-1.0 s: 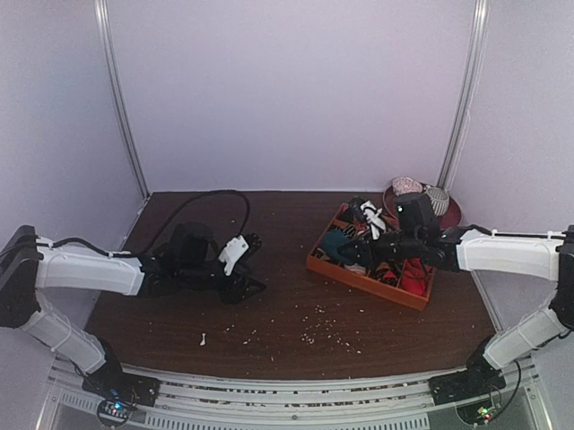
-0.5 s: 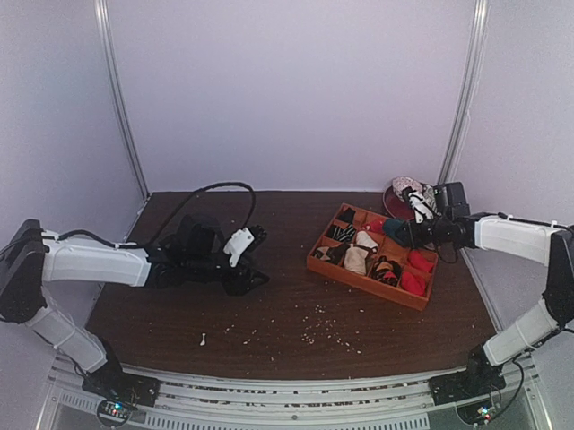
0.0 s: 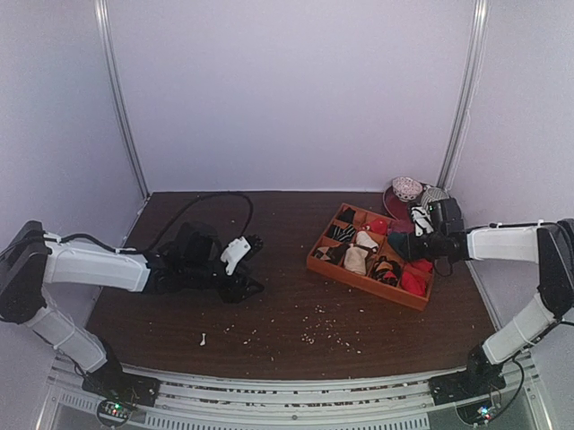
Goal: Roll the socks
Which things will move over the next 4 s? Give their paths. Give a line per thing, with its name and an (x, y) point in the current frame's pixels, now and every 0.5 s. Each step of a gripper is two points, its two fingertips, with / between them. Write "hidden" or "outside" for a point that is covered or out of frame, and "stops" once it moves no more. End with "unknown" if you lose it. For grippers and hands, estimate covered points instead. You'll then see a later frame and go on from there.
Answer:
left gripper: (264, 288)/(248, 277) (262, 292)/(248, 280) (262, 292)/(248, 280) (261, 296)/(247, 283) (262, 294)/(247, 282) (261, 293)/(247, 281) (263, 291)/(248, 281) (263, 289)/(248, 281) (258, 262)/(244, 258)
right gripper: (397, 247)/(398, 240) (393, 255)/(391, 248) (390, 257)/(388, 252) (390, 257)/(387, 252) (392, 249)/(390, 244) (397, 236)/(396, 230) (398, 252)/(395, 246) (402, 249)/(398, 242) (400, 218)/(403, 210)

